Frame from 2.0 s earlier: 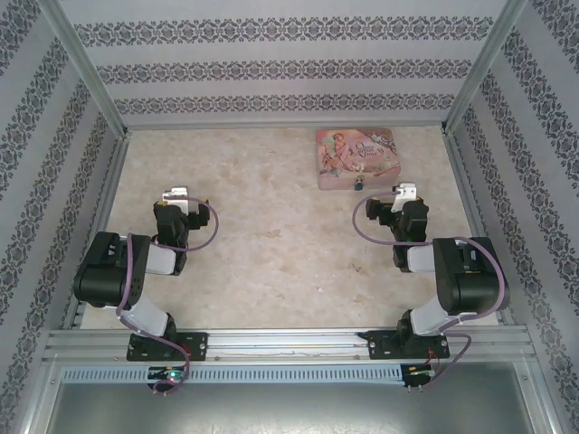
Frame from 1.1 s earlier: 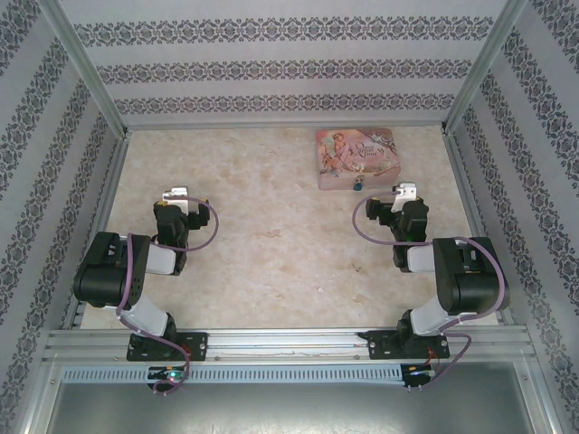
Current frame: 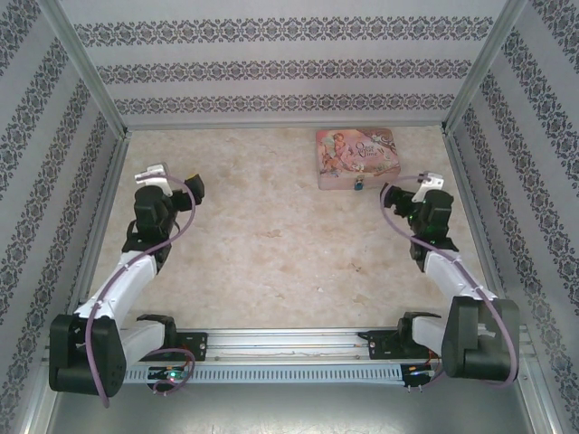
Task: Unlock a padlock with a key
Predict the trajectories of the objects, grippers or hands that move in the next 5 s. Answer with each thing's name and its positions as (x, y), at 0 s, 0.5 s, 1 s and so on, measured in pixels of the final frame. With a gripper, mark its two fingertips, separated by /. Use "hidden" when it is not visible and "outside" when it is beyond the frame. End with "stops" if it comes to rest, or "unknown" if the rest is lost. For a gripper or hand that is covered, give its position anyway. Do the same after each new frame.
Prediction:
pink illustrated tin box: (357, 159) (357, 159) (357, 159) (357, 159) (357, 159) (342, 167) (309, 189) (286, 207) (290, 212) stops
small blue padlock: (358, 185) (358, 185) (358, 185) (358, 185) (358, 185) (340, 195) (309, 220) (282, 240) (281, 244) stops
robot's left gripper: (165, 181)/(195, 175) (239, 182)/(264, 175) (295, 165)/(318, 158) (314, 164)/(335, 156) (322, 164)/(343, 156) (307, 172)/(330, 165) (273, 199)/(298, 191) (250, 214)/(276, 206) (248, 213)/(273, 204) (229, 201)/(253, 194) (209, 238)/(232, 228)
robot's right gripper: (391, 183)/(420, 190) (396, 156)/(416, 172) (391, 150)/(408, 166) (386, 151)/(403, 168) (382, 150)/(398, 165) (364, 164)/(381, 177) (327, 189)/(348, 198) (300, 219)/(324, 223) (300, 231)/(326, 233) (335, 227)/(362, 235) (349, 252)/(376, 271)

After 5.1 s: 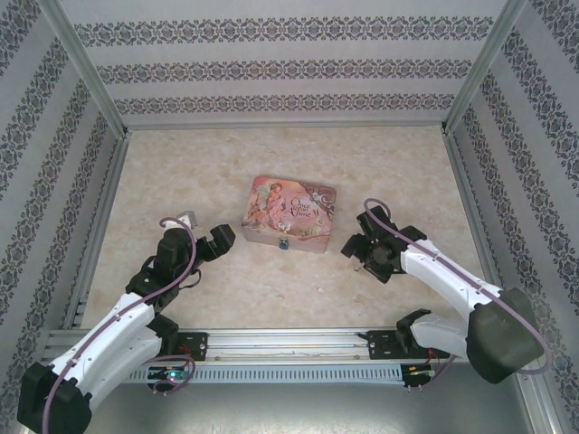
small metal key: (357, 269) (357, 269) (357, 269) hidden hidden (327, 216) (313, 215) (301, 214) (298, 212) (294, 212) (289, 210)
robot's left gripper: (208, 239)/(231, 229) (208, 241)/(231, 230) (207, 243)/(229, 231) (205, 245)/(227, 233) (212, 230)/(233, 221) (256, 213)/(268, 210) (284, 208)/(294, 207) (296, 210)/(304, 209) (300, 209)/(302, 209) (290, 201)/(290, 201) (283, 206)/(283, 206)
robot's right gripper: (349, 253)/(373, 270) (356, 261)/(366, 269) (355, 264)/(361, 269) (356, 268)/(356, 268) (348, 246)/(348, 246) (329, 216)/(329, 216) (308, 217)/(308, 217) (302, 214)/(302, 214) (298, 214)/(298, 214) (305, 210)/(307, 212) (307, 212)/(311, 212)

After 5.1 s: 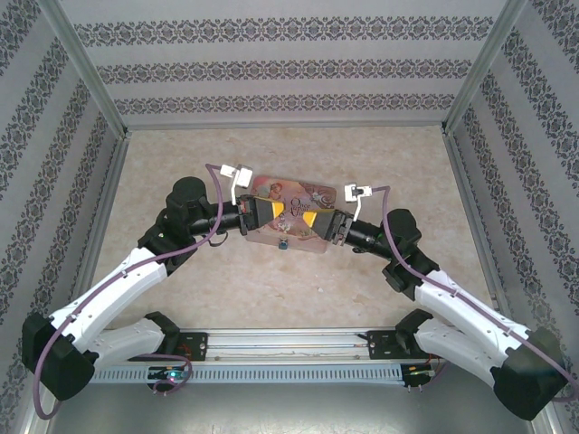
small blue padlock: (284, 244) (284, 244) (284, 244) (284, 244) (284, 244) (284, 244) (284, 244) (282, 242) (275, 235) (271, 232) (271, 232)
small metal key: (289, 210) (287, 211) (286, 211) (286, 212) (285, 212) (278, 220) (268, 241) (274, 245) (272, 231) (268, 227) (268, 234)
robot's left gripper: (283, 207)/(283, 207) (284, 210)/(285, 210) (284, 210)/(285, 210) (284, 210)/(284, 210) (284, 211)/(284, 211) (263, 201)/(271, 208) (247, 240)/(263, 242) (259, 246)/(275, 245) (254, 224)/(268, 220) (250, 220)/(264, 219) (252, 234)/(266, 236)
robot's right gripper: (304, 214)/(307, 212) (282, 221)/(284, 217) (277, 221)/(279, 219) (280, 220)/(281, 218) (282, 219)/(282, 219) (289, 222)/(289, 222) (310, 229)/(310, 229) (311, 227)/(311, 227) (297, 225)/(298, 225) (291, 211)/(291, 211) (284, 208)/(284, 208)

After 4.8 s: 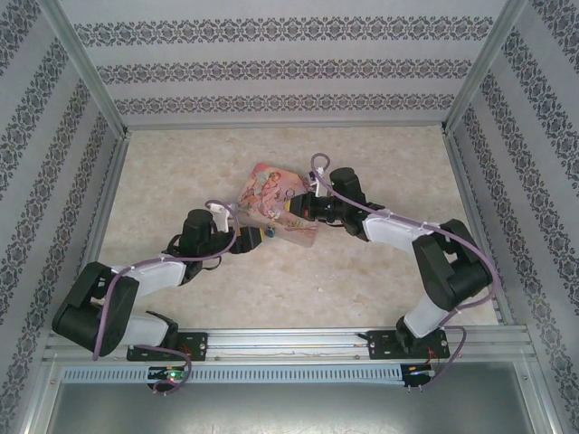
robot's left gripper: (251, 232)/(264, 232) (257, 235)/(269, 237) (264, 232)/(274, 234) (268, 230)/(277, 232) (270, 231)/(279, 233) (272, 231)/(281, 234) (274, 232)/(282, 234) (275, 231)/(281, 232) (276, 227)/(281, 228) stops
robot's right gripper: (285, 205)/(286, 205) (284, 210)/(284, 210) (283, 210)/(283, 211) (283, 210)/(283, 210) (283, 210)/(284, 210) (283, 210)/(284, 210) (283, 210)/(283, 210) (284, 209)/(284, 209) (283, 206)/(284, 206) (297, 226)/(297, 226) (293, 249)/(293, 248)

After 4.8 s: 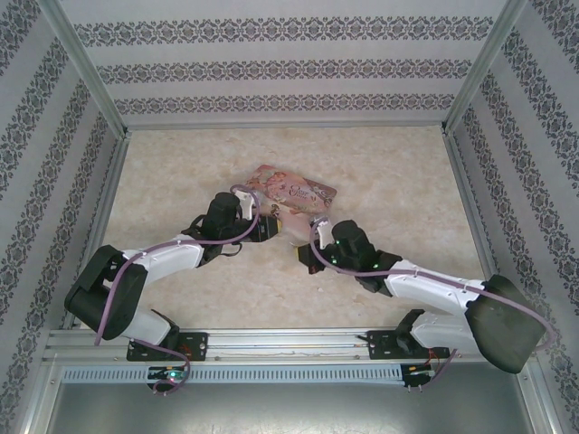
pink illustrated tin box: (288, 203) (289, 204) (289, 204) (289, 204) (289, 204) (289, 204) (289, 204) (289, 202) (284, 197) (280, 193) (279, 192)
robot's left gripper: (278, 225)/(282, 225) (281, 223)/(285, 223) (283, 224)/(287, 223) (283, 223)/(287, 222) (283, 223)/(287, 223) (283, 223)/(287, 223) (283, 223)/(287, 223) (282, 223)/(286, 222) (281, 219)/(286, 218) stops
robot's right gripper: (295, 248)/(295, 248) (294, 244)/(294, 244) (291, 240)/(292, 240) (287, 236)/(287, 236) (288, 234)/(289, 234) (288, 233)/(288, 233) (288, 232)/(288, 232) (285, 230)/(285, 230) (283, 221)/(283, 221) stops

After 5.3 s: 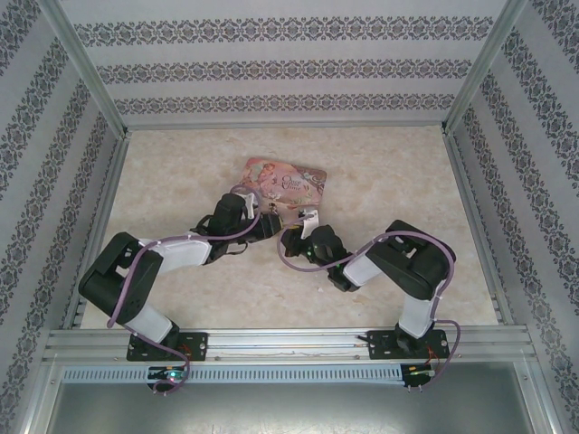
small blue padlock: hidden hidden (276, 231) (274, 231) (274, 231) (275, 231) (276, 229) (277, 228) (273, 222) (267, 221) (268, 227)
small metal key: hidden hidden (279, 238) (277, 238) (276, 239) (277, 239) (278, 237) (280, 236) (278, 227) (271, 227) (271, 234)
robot's left gripper: (279, 225)/(285, 224) (271, 226)/(281, 223) (254, 235)/(264, 229) (256, 237)/(263, 229) (267, 238)/(271, 230) (274, 234)/(276, 227) (276, 232)/(278, 227) (277, 230)/(278, 228) (274, 222)/(275, 220) (266, 221)/(267, 220) (270, 230)/(270, 229)
robot's right gripper: (281, 226)/(281, 226) (282, 237)/(282, 237) (279, 240)/(279, 240) (276, 240)/(276, 240) (275, 241)/(275, 241) (275, 240)/(275, 240) (275, 239)/(275, 239) (277, 237)/(279, 238) (296, 234)/(302, 234) (311, 228)/(329, 218) (303, 242)/(315, 221)

